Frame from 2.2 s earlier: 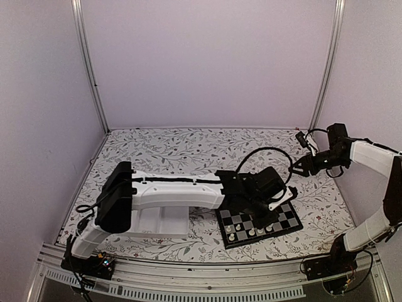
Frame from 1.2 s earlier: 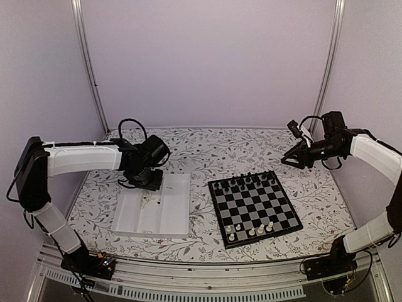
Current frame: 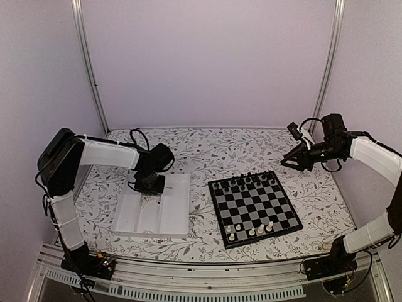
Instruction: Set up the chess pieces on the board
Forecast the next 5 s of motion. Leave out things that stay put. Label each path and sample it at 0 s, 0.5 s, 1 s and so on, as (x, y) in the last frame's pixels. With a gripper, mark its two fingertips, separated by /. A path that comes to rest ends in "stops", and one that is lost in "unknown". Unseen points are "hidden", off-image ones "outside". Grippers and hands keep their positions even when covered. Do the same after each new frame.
white chess knight: (148, 193) (158, 188) (180, 185) (201, 195) hidden (221, 176) (205, 186) (176, 205) (168, 209) (168, 209) hidden
robot's left gripper: (151, 192)/(154, 192) (153, 185)/(155, 186) (180, 190)/(181, 191) (199, 197)/(199, 198) (203, 202)/(203, 203) (188, 179)/(190, 184) (214, 183)/(220, 196) (189, 175)/(197, 189) (159, 188)/(167, 192) (169, 204)/(177, 208) (166, 207)/(175, 211)
robot's right gripper: (282, 163)/(285, 158) (268, 157)/(269, 151) (227, 181)/(223, 170) (208, 205)/(199, 187) (204, 202)/(201, 197) (215, 193)/(214, 189) (223, 182)/(221, 180) (228, 189)/(226, 183) (234, 184)/(232, 175) (236, 185)/(235, 176) (237, 185)/(236, 176)

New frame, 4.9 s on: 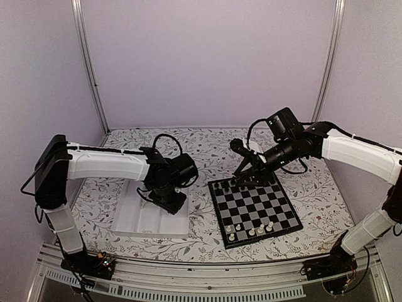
white chess knight: hidden hidden hidden hidden (213, 184) hidden hidden (223, 183) (246, 199) (244, 227) (242, 232)
robot's left gripper: (168, 206)/(176, 211) (164, 208)/(172, 212) (167, 211)/(171, 213) (175, 197)/(178, 199) (209, 187)/(212, 190) (219, 188)/(223, 191) (220, 184)/(224, 187) (216, 182)/(224, 190) (177, 168)/(190, 176) (158, 162)/(173, 167) (157, 163)/(172, 168)
robot's right gripper: (237, 185)/(236, 175) (236, 185)/(235, 176) (237, 186)/(236, 176) (242, 155)/(246, 144) (229, 176)/(230, 172) (223, 183)/(223, 181) (223, 183)/(224, 181) (225, 180)/(225, 180) (247, 197)/(247, 196) (245, 226)/(245, 225) (243, 234)/(243, 234)

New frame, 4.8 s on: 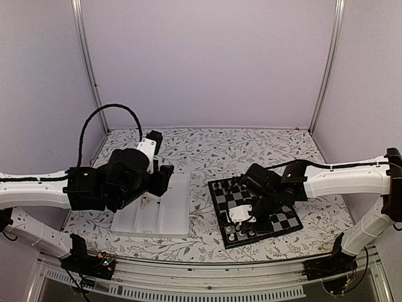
white chess knight: hidden hidden hidden hidden (151, 186) (151, 186) (151, 186) (151, 186) (151, 187) hidden (168, 187)
robot's left gripper: (158, 163)/(173, 168) (158, 165)/(172, 170) (158, 167)/(173, 172) (139, 182)/(149, 183) (141, 182)/(152, 182) (148, 180)/(156, 176) (146, 187)/(153, 183) (147, 186)/(153, 181) (148, 187)/(151, 185) (151, 184)/(155, 183) (152, 187)/(155, 188)
robot's right gripper: (242, 232)/(242, 231) (243, 234)/(242, 233) (242, 237)/(240, 228) (249, 182)/(252, 157) (253, 185)/(256, 167) (254, 188)/(257, 170) (255, 193)/(257, 175) (255, 197)/(256, 179) (255, 197)/(256, 180) (252, 188)/(254, 171) (224, 173)/(224, 165)

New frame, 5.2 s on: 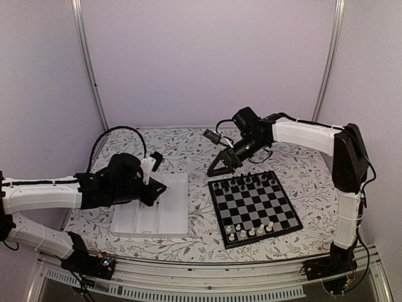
white chess knight: (168, 187) (189, 195) (200, 195) (199, 194) (200, 194) (220, 194) (254, 194) (278, 207) (286, 221) stops
robot's left gripper: (162, 186)/(165, 188) (191, 194)/(194, 197) (196, 194)/(198, 197) (194, 193)/(197, 196) (196, 194)/(198, 197) (175, 176)/(186, 186) (147, 163)/(168, 172) (155, 164)/(175, 173) (154, 166)/(174, 174) stops
robot's right gripper: (208, 176)/(209, 173) (195, 186)/(195, 187) (195, 190)/(195, 191) (196, 192)/(197, 193) (196, 193)/(196, 193) (206, 185)/(207, 185) (253, 188)/(254, 186) (284, 213)/(285, 210) (287, 220)/(287, 218) stops

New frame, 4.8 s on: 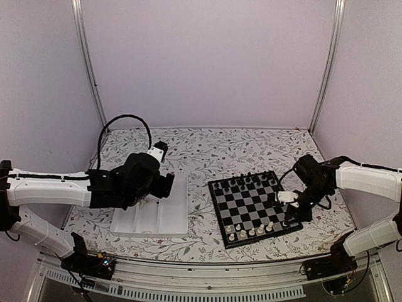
white chess pawn: (144, 199) (144, 199) (144, 199) hidden hidden hidden hidden hidden (178, 188) (181, 188) (185, 188)
robot's left gripper: (153, 168)/(173, 176) (151, 169)/(172, 176) (134, 183)/(145, 184) (139, 196)/(149, 199) (147, 193)/(154, 197) (146, 200)/(150, 203) (145, 201)/(148, 202) (158, 191)/(160, 193) (174, 188)/(176, 189) (182, 189)/(183, 190) (184, 188)/(186, 189)
robot's right gripper: (286, 223)/(286, 219) (286, 225)/(286, 217) (276, 187)/(278, 174) (273, 190)/(275, 178) (273, 191)/(275, 179) (273, 195)/(274, 184) (270, 194)/(272, 183) (236, 181)/(237, 174) (192, 182)/(193, 178) (186, 183)/(188, 179) (185, 184)/(186, 182)

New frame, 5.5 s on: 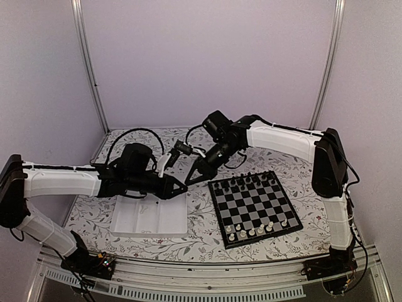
white chess pawn: (188, 187) (193, 182) (197, 178) (215, 190) (228, 203) (241, 215) (249, 224) stops
white chess pawn: hidden hidden (184, 209) (165, 227) (163, 228) (162, 229) (161, 229) (161, 229) hidden hidden hidden
robot's left gripper: (185, 189)/(187, 190) (192, 186)/(195, 187) (189, 198)/(192, 200) (184, 195)/(188, 197) (169, 198)/(175, 200) (161, 201)/(167, 203) (159, 201)/(165, 203) (160, 206)/(166, 208) (161, 225)/(167, 228) (162, 229)/(170, 233) (159, 231)/(162, 234)
robot's right gripper: (187, 183)/(187, 183) (196, 179)/(196, 179) (199, 176)/(199, 176) (232, 189)/(232, 188) (255, 209)/(255, 208) (251, 217)/(251, 217) (248, 224)/(248, 222) (247, 224)/(247, 218) (245, 214)/(245, 207) stops

